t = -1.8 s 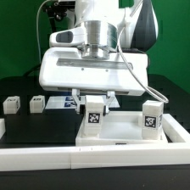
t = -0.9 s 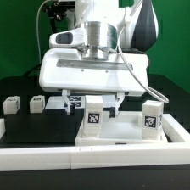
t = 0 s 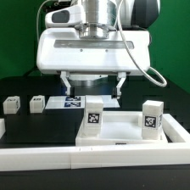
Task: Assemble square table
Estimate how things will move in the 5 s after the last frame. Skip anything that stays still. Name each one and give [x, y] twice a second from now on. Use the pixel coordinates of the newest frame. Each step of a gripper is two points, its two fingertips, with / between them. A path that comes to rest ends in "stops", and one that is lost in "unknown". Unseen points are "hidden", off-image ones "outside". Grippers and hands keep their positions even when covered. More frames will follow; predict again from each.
white table leg: [93, 117] [93, 117] [93, 117] [91, 116] [94, 117] [97, 117] [103, 118] [105, 118] stops
white square tabletop: [122, 131] [122, 131] [122, 131] [122, 131] [126, 130] [129, 129] [135, 130] stops
white table leg: [153, 120] [153, 120] [153, 120] [153, 120] [157, 119] [161, 118] [166, 118] stops
gripper: [75, 98]/[111, 99] [77, 105]/[114, 103] [73, 108]/[109, 106] [82, 108]/[99, 106] [83, 108]/[99, 107] [88, 107]/[102, 108] [95, 107]/[105, 109] [101, 107]/[106, 110] [97, 106]/[114, 111] [89, 108]/[120, 110] [88, 109]/[124, 108]

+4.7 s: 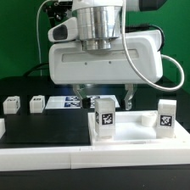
gripper: [88, 108]/[122, 109] [87, 109]/[123, 108] [94, 109]/[116, 108] [97, 109]/[113, 109] [99, 108]/[111, 110] [102, 108]/[108, 111] [96, 107]/[116, 112] [92, 108]/[125, 110] [88, 110]/[124, 108] [97, 110]/[113, 108] [98, 110]/[114, 110]

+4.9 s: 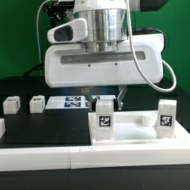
gripper: [97, 110]/[113, 109] [101, 109]/[114, 111] [104, 109]/[114, 112] [96, 109]/[122, 112] [90, 111]/[126, 110] [88, 111]/[122, 107] [87, 109]/[116, 106] [94, 108]/[109, 107] [96, 109]/[112, 109] [98, 109]/[111, 111] [99, 109]/[111, 111]

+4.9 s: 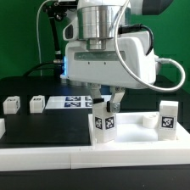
gripper: [100, 109]/[111, 111] [90, 109]/[123, 111] [86, 111]/[123, 110] [90, 111]/[117, 109] [96, 111]/[112, 110] [98, 110]/[114, 111] [101, 110]/[114, 112] [104, 110]/[114, 112] [96, 110]/[122, 115] [91, 112]/[126, 114] [89, 113]/[125, 111]

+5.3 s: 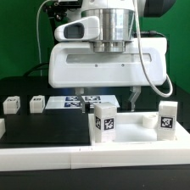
gripper: [89, 112]/[125, 111] [98, 112]/[114, 111] [98, 112]/[114, 112] [99, 111]/[115, 113] [96, 109]/[125, 113] [99, 104]/[130, 107] [99, 105]/[130, 108] [110, 96]/[130, 99] [110, 97]/[129, 100] [110, 99]/[123, 104] [109, 104]/[119, 109]

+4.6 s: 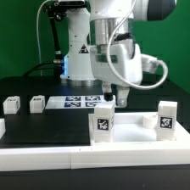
white table leg: [104, 123] [104, 123] [104, 123] [104, 123] [105, 123] [104, 123] [105, 122] [104, 122] [108, 121] [118, 119] [131, 112]
white square tabletop: [136, 132] [136, 132] [136, 132] [136, 132] [135, 131] [132, 131] [125, 130] [119, 129] [116, 128] [112, 125] [108, 121]
white table leg: [167, 121] [167, 121] [167, 121] [167, 120] [167, 120] [165, 119] [160, 115] [156, 112] [153, 110] [150, 106] [143, 100]
gripper: [109, 101]/[120, 106] [109, 104]/[119, 109] [109, 110]/[117, 117] [109, 115]/[116, 121] [109, 117]/[110, 118] [106, 117]/[107, 118] [96, 117]/[97, 118] [87, 117]/[88, 118] [83, 118]/[85, 119] [75, 119]/[78, 120] [72, 121]/[75, 121]

